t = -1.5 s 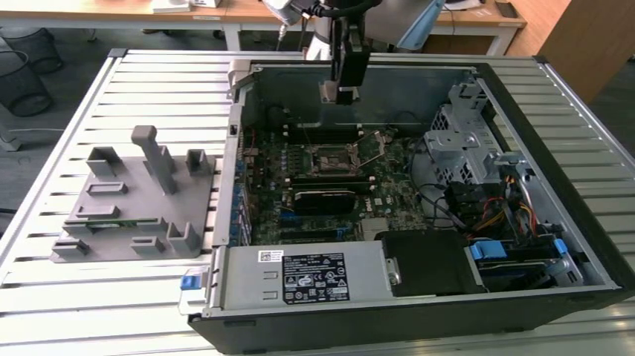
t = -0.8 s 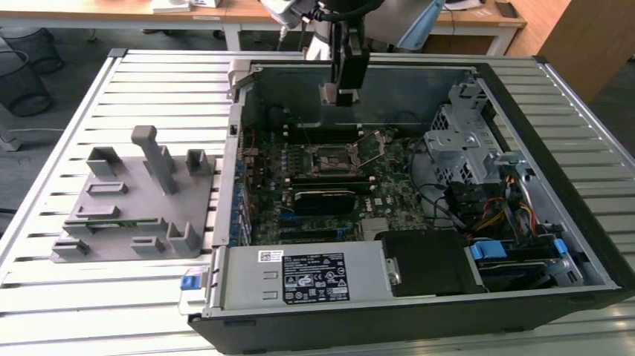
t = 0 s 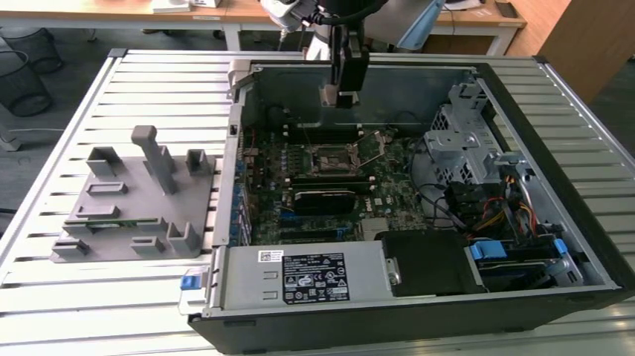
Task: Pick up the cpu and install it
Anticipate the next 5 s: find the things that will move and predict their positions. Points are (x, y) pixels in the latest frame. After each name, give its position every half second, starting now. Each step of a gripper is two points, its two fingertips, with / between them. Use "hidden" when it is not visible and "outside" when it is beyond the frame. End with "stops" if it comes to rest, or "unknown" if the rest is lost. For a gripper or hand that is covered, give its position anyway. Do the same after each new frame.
silver square CPU: (339, 95) (339, 98) (339, 100) (339, 103) (339, 106) (339, 108) (339, 110) (339, 112) (339, 114) stops
gripper: (343, 111)/(338, 92) (343, 113)/(338, 94) (343, 117)/(338, 98) (342, 120)/(338, 101) (342, 122)/(337, 103) (342, 124)/(336, 105) (342, 126)/(336, 108) (343, 127)/(337, 109) (344, 129)/(338, 111) stops

